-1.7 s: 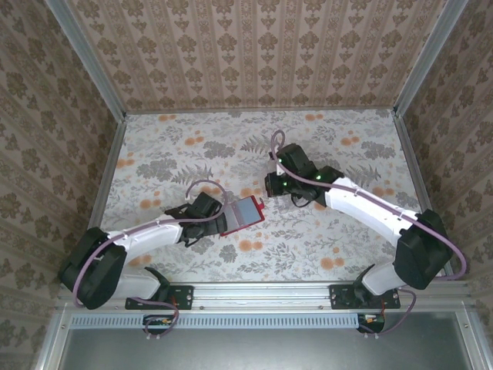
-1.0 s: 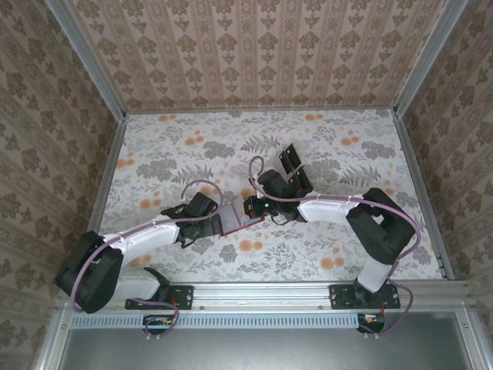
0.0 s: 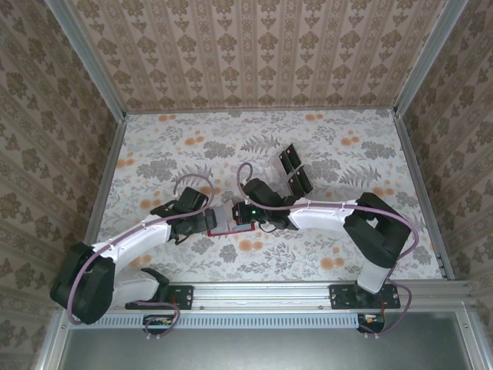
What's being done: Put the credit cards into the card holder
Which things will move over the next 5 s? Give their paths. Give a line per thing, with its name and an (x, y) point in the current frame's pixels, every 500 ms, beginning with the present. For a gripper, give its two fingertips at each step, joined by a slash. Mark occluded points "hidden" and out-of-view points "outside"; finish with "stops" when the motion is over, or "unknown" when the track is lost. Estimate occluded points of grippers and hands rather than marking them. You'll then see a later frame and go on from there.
pale pink credit card: (233, 216) (237, 214) (240, 213) (240, 212) (240, 211) (241, 209) (240, 204) stops
robot's left gripper: (182, 225)/(208, 220) (183, 226)/(209, 222) (184, 225)/(211, 221) (193, 217)/(220, 214) (192, 219)/(218, 216) (190, 222)/(216, 218) stops
robot's right gripper: (234, 213)/(234, 213) (238, 213)/(238, 213) (244, 212)/(244, 212) (244, 211)/(245, 212) (246, 211)/(246, 211) (245, 210)/(245, 210) (243, 203)/(244, 204) stops

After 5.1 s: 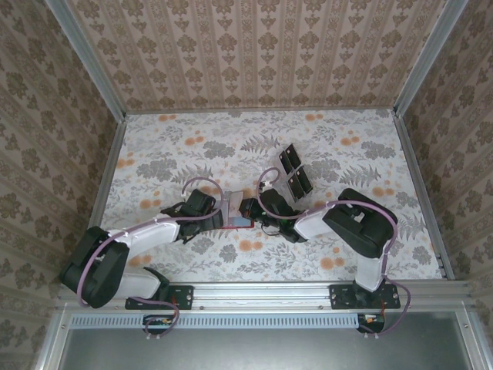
pale pink credit card: (236, 203) (235, 203) (235, 204) (234, 205) (234, 209) (232, 213) (232, 214) (227, 214) stops
robot's left gripper: (189, 222)/(215, 218) (189, 222)/(215, 217) (189, 222)/(215, 217) (189, 222)/(215, 217) (189, 222)/(215, 217) (189, 222)/(215, 217) (189, 222)/(215, 217) (189, 222)/(215, 217) (177, 225)/(203, 217) (174, 228)/(200, 220) (175, 228)/(200, 219)
robot's right gripper: (240, 205)/(240, 205) (238, 201)/(238, 202) (239, 206)/(240, 206) (237, 205)/(238, 206) (238, 210)/(239, 211) (237, 214)/(237, 214) (237, 216)/(237, 216) (231, 214)/(231, 214) (224, 210)/(231, 213) (223, 210)/(235, 213) (223, 212)/(236, 214)

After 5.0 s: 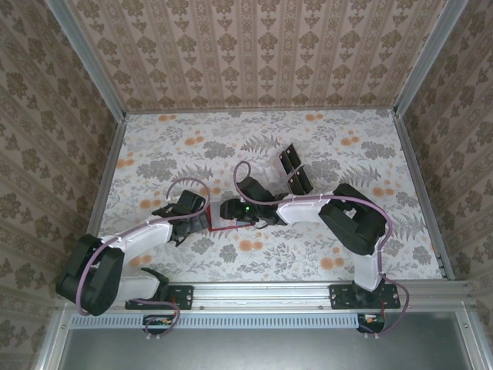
robot's right gripper: (223, 212)/(236, 214) (217, 212)/(230, 213) (226, 210)/(240, 210) (235, 208)/(237, 208) (228, 208)/(230, 208) (222, 211)/(223, 210) (230, 208)/(231, 208) (229, 211)/(230, 211) (224, 211)/(224, 211) (224, 210)/(230, 210) (232, 212)/(236, 212)

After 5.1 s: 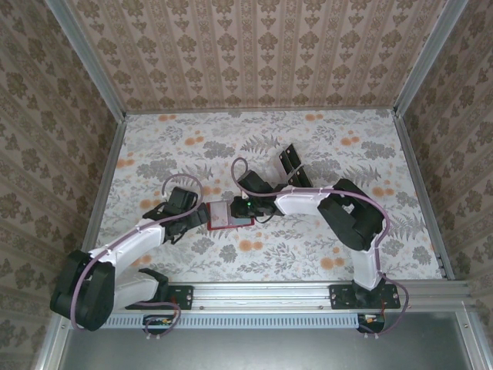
robot's left gripper: (177, 222)/(202, 213) (178, 225)/(203, 216) (176, 226)/(201, 217) (176, 226)/(201, 218) (176, 226)/(201, 218) (176, 226)/(201, 218) (176, 226)/(201, 218) (175, 225)/(201, 217) (175, 219)/(200, 210) (189, 225)/(214, 219) (202, 223)/(228, 221)
robot's right gripper: (233, 212)/(236, 212) (229, 209)/(230, 209) (228, 211)/(229, 211) (221, 214)/(222, 214) (223, 211)/(225, 211) (227, 213)/(228, 213) (221, 214)/(222, 214) (220, 210)/(227, 210) (231, 201)/(243, 199) (231, 207)/(242, 206) (225, 206)/(237, 207)

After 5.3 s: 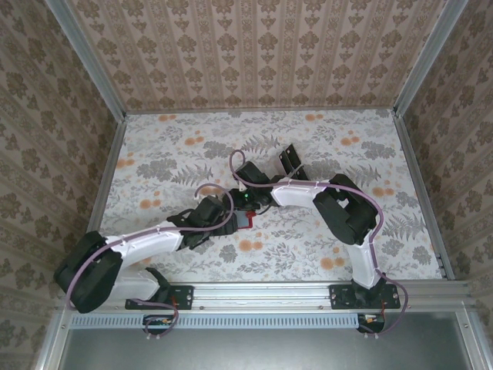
robot's left gripper: (205, 223)/(231, 220) (204, 222)/(229, 220) (203, 223)/(229, 219) (203, 223)/(229, 219) (203, 223)/(228, 219) (202, 223)/(227, 220) (202, 223)/(227, 219) (202, 223)/(227, 219) (202, 223)/(227, 218) (189, 228)/(215, 221) (179, 228)/(204, 219)
robot's right gripper: (225, 206)/(236, 207) (225, 206)/(236, 207) (230, 206)/(242, 207) (231, 207)/(243, 208) (222, 207)/(234, 208) (222, 207)/(234, 208) (228, 205)/(241, 207) (228, 204)/(240, 207) (222, 203)/(233, 206) (220, 203)/(231, 207) (205, 203)/(217, 207)

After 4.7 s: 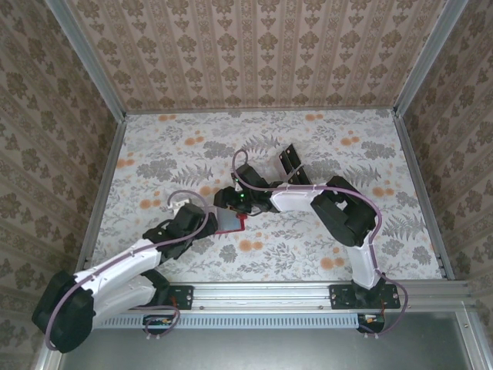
robot's left gripper: (184, 227)/(210, 219) (176, 228)/(201, 219) (172, 232)/(197, 222) (175, 234)/(199, 224) (182, 226)/(206, 217) (184, 222)/(208, 214) stops
robot's right gripper: (215, 203)/(226, 207) (200, 207)/(212, 210) (196, 210)/(208, 213) (219, 175)/(231, 178) (267, 172)/(276, 170) (275, 169)/(283, 166) (276, 168)/(284, 164) (277, 169)/(284, 165) (279, 168)/(283, 167) (279, 168)/(280, 167) (268, 155)/(269, 154)

